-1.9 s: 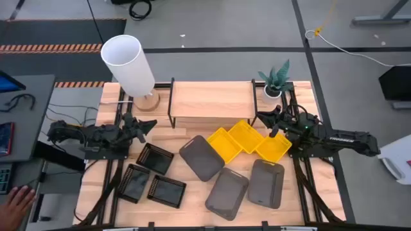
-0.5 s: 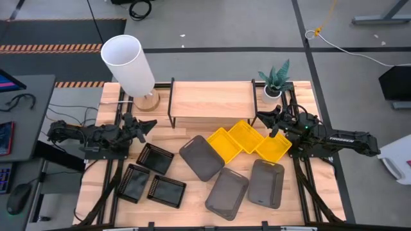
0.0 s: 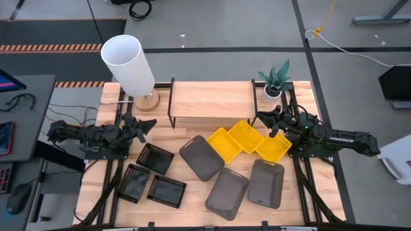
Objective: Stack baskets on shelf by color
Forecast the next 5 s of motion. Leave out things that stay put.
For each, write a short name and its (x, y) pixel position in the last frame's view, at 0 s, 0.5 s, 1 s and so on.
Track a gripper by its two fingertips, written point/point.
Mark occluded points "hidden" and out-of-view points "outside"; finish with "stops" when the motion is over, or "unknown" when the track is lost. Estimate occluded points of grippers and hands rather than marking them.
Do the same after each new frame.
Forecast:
robot's left gripper: (156, 121)/(157, 121) (155, 118)/(155, 118) (148, 109)/(147, 109) (141, 109)/(140, 110) (146, 108)/(146, 109) (144, 102)/(142, 104) (144, 103)/(142, 105) (144, 103)/(142, 105) (152, 115)/(151, 118) (157, 116)/(158, 120) (156, 111)/(157, 116)
robot's right gripper: (256, 114)/(257, 112) (256, 114)/(257, 112) (269, 102)/(267, 102) (269, 105)/(267, 105) (241, 126)/(241, 125) (237, 151)/(237, 150) (235, 157)/(235, 155) (233, 162)/(229, 155) stops

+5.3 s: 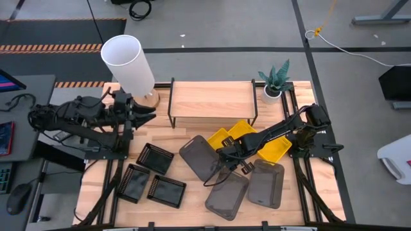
yellow basket: (225, 145) (227, 146) (238, 145) (248, 142) (247, 136) stops
robot's left gripper: (156, 110)/(157, 115) (156, 109)/(157, 114) (156, 107)/(156, 112) (156, 104)/(157, 108) (163, 106)/(164, 110) (163, 101)/(164, 105) (164, 102)/(165, 106) (164, 102)/(165, 107) (164, 102)/(165, 107) (164, 104)/(165, 108) (165, 106)/(165, 111)
robot's right gripper: (234, 159)/(233, 158) (236, 161)/(236, 161) (247, 158)/(247, 158) (260, 156)/(260, 156) (257, 149)/(257, 149) (255, 148)/(254, 147) (254, 150)/(252, 147) (253, 149)/(252, 147) (251, 149)/(250, 149) (255, 151)/(255, 150) (254, 152)/(251, 147)

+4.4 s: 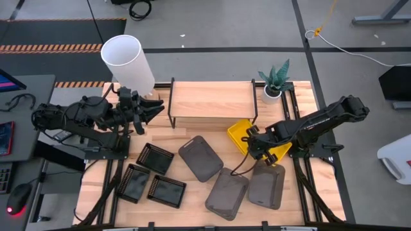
yellow basket: (274, 148) (274, 149) (275, 150) (275, 150) (274, 149) (272, 146) (271, 143) (269, 143) (263, 142) (257, 141) (252, 139)
robot's right gripper: (254, 150)/(254, 149) (255, 153)/(252, 148) (257, 153)/(259, 148) (261, 158)/(265, 152) (259, 158)/(264, 152) (261, 157)/(265, 153) (261, 153)/(262, 152) (262, 154)/(262, 153) (265, 148)/(265, 148) (253, 153)/(253, 153) (251, 153)/(250, 153)

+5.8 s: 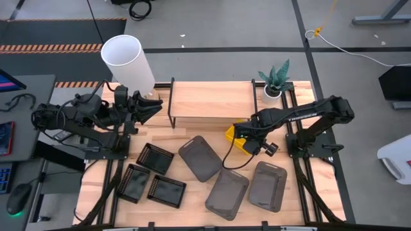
robot's left gripper: (163, 102)/(162, 107) (163, 103)/(162, 107) (164, 107)/(163, 111) (168, 118)/(168, 122) (171, 131)/(172, 135) (166, 134)/(167, 138) (166, 138)/(167, 141) (166, 140)/(166, 143) (168, 129)/(170, 133) stops
robot's right gripper: (253, 148)/(253, 147) (250, 155)/(245, 151) (248, 157)/(245, 153) (251, 162)/(251, 156) (233, 169)/(233, 163) (211, 171)/(210, 164) (207, 168)/(206, 161) (215, 160)/(214, 153) (231, 165)/(232, 159) (247, 167)/(249, 161) (236, 174)/(238, 169)

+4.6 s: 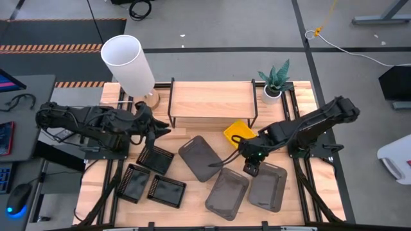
gray basket: (227, 194) (227, 194) (227, 194) (229, 194) (234, 194) (237, 190) (255, 181) (271, 181) (275, 185) (272, 184) (270, 186)
robot's right gripper: (247, 168)/(249, 163) (236, 174)/(238, 169) (233, 173)/(234, 168) (235, 176)/(235, 175) (236, 177)/(236, 177) (237, 171)/(237, 171) (255, 157)/(255, 157) (270, 161)/(270, 161) (274, 166)/(274, 166) (271, 164)/(271, 163) (269, 168)/(269, 165)

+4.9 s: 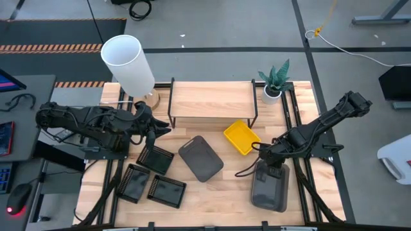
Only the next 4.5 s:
gray basket: (201, 158) (201, 158) (201, 158) (201, 158) (201, 158) (201, 158) (201, 158) (201, 158) (205, 158) (209, 159)
robot's left gripper: (169, 125)/(171, 130) (169, 125)/(171, 130) (169, 125)/(171, 130) (170, 125)/(171, 129) (168, 122)/(170, 125) (165, 110)/(165, 113) (164, 105)/(163, 109) (164, 105)/(163, 109) stops
robot's right gripper: (269, 167)/(269, 165) (268, 173)/(270, 168) (266, 168)/(268, 162) (243, 169)/(243, 162) (216, 170)/(215, 162) (212, 175)/(209, 167) (214, 181)/(210, 173) (217, 179)/(214, 173) (217, 176)/(217, 175) (222, 178)/(222, 177)

